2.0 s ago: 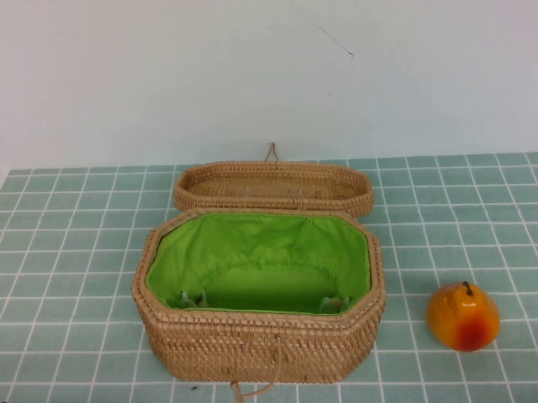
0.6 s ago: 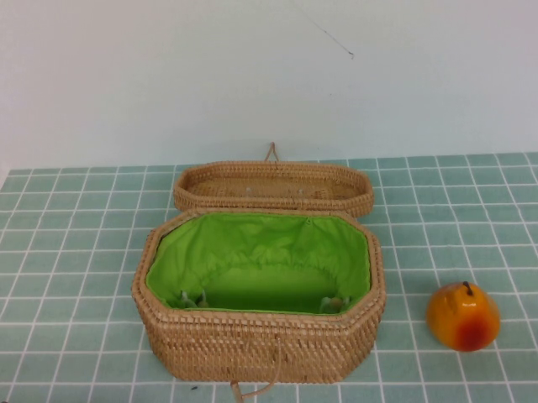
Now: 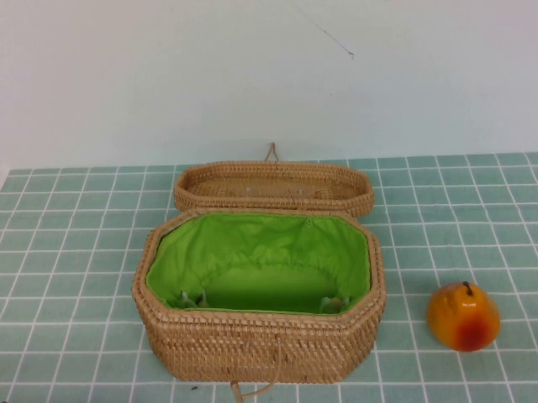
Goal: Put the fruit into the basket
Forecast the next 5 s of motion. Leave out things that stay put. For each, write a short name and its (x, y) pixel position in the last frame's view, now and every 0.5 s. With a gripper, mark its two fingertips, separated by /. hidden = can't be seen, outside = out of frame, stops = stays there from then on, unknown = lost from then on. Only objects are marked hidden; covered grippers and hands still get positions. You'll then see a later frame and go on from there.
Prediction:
orange-red fruit: (463, 317) (463, 317) (463, 317) (463, 317) (463, 317) (463, 317) (463, 317) (463, 317) (415, 294) (355, 266) (295, 238)
black robot gripper: outside outside outside outside outside outside outside (441, 285)/(460, 352) (398, 257)/(418, 328) (344, 223)/(366, 297) (289, 189)/(314, 267)

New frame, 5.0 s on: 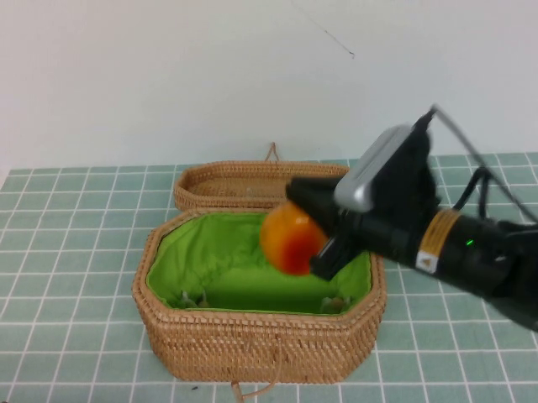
orange-red fruit: (295, 238) (282, 285) (288, 288) stops
black robot gripper: (289, 189)/(314, 267) (302, 221)/(324, 290) (386, 170)/(400, 245) (465, 191)/(477, 276) (479, 260)/(499, 354) outside outside outside outside outside outside

